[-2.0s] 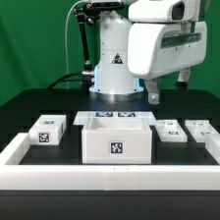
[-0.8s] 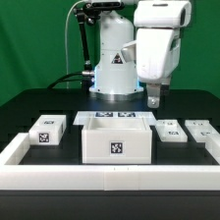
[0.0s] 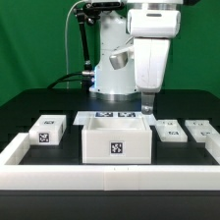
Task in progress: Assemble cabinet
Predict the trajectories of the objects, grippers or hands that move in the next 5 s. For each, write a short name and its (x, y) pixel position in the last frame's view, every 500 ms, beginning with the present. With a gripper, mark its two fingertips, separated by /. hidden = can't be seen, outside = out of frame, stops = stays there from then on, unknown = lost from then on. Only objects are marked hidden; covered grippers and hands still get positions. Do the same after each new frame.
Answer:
white open cabinet body: (117, 139) (117, 139) (117, 139) (117, 139) (117, 139) (117, 139) (116, 138) (124, 141) (133, 144) (141, 146) (164, 149)
gripper: (147, 112)/(147, 100) (134, 115)/(131, 102) (133, 116)/(130, 103) (127, 122)/(125, 109) (127, 129)/(126, 115) (127, 128)/(126, 120) (126, 124)/(126, 124) (126, 125)/(126, 124) (140, 131)/(140, 131) (150, 132)/(150, 132) (172, 132)/(171, 132)

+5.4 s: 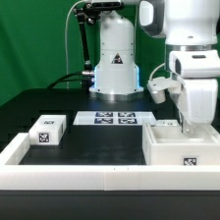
white open cabinet body: (182, 150) (187, 152) stops
white cabinet door with handle: (203, 131) (203, 131) (203, 131) (203, 131) (203, 131) (203, 131) (203, 131) (203, 131) (203, 131) (204, 131) (200, 127)
gripper: (190, 135)/(190, 134) (191, 136)/(190, 135) (194, 143)/(185, 129) (194, 139)/(184, 125) (199, 106)/(191, 99) (200, 109)/(193, 102) (208, 118)/(201, 109) (206, 129)/(199, 117) (201, 130)/(198, 123) (200, 127)/(199, 126) (197, 119)/(197, 118)

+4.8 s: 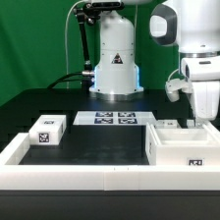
white cabinet door with handle: (203, 131) (195, 122) (186, 113) (185, 113) (188, 115) (189, 115) (190, 117) (191, 120) (193, 124) (195, 128) (197, 131)
gripper: (199, 127)/(199, 126) (196, 107)/(196, 106) (184, 107)/(184, 106) (181, 108)/(181, 107) (185, 110)/(184, 109) (185, 110)/(185, 109) (187, 112)/(186, 111) (186, 113)/(186, 112) (188, 119)/(188, 117) (189, 122)/(189, 121) (192, 125)/(191, 123)

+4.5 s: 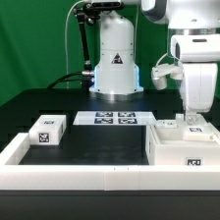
white cabinet door with handle: (195, 128) (197, 131) (199, 134) stops
gripper: (189, 122)/(189, 121) (192, 125)/(191, 123) (193, 129)/(193, 128) (195, 134)/(193, 129) (199, 141)/(190, 123) (199, 141)/(189, 123) (190, 124)/(182, 108) (184, 118)/(179, 104) (179, 116)/(174, 104) (175, 113)/(172, 102) (169, 118)/(166, 108)

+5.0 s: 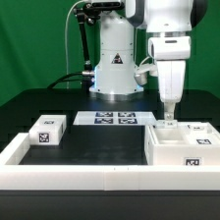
white cabinet door with handle: (171, 131) (171, 131) (171, 131) (169, 128) (168, 124) (166, 119) (162, 117) (161, 116) (163, 118) (165, 120) (165, 121)
gripper: (169, 118)/(166, 108) (172, 128)/(169, 116) (171, 132)/(169, 119) (169, 126)/(169, 125) (169, 126)/(169, 125) (165, 113)/(165, 112) (162, 107)/(162, 106) (162, 110)/(162, 109) (164, 112)/(164, 111) (162, 114)/(162, 112) (162, 114)/(162, 113)

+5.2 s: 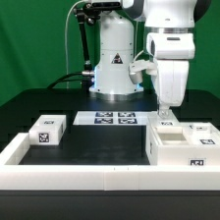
white cabinet door with handle: (165, 122) (167, 126) (169, 130) (171, 133) (173, 135) stops
gripper: (163, 117)/(163, 115) (164, 118)/(164, 117) (166, 122)/(166, 121) (170, 130)/(170, 128) (171, 132)/(169, 129) (175, 139)/(166, 123) (165, 119)/(167, 106) (165, 115)/(170, 103) (155, 115)/(183, 108) (158, 115)/(198, 111) (155, 122)/(197, 122)

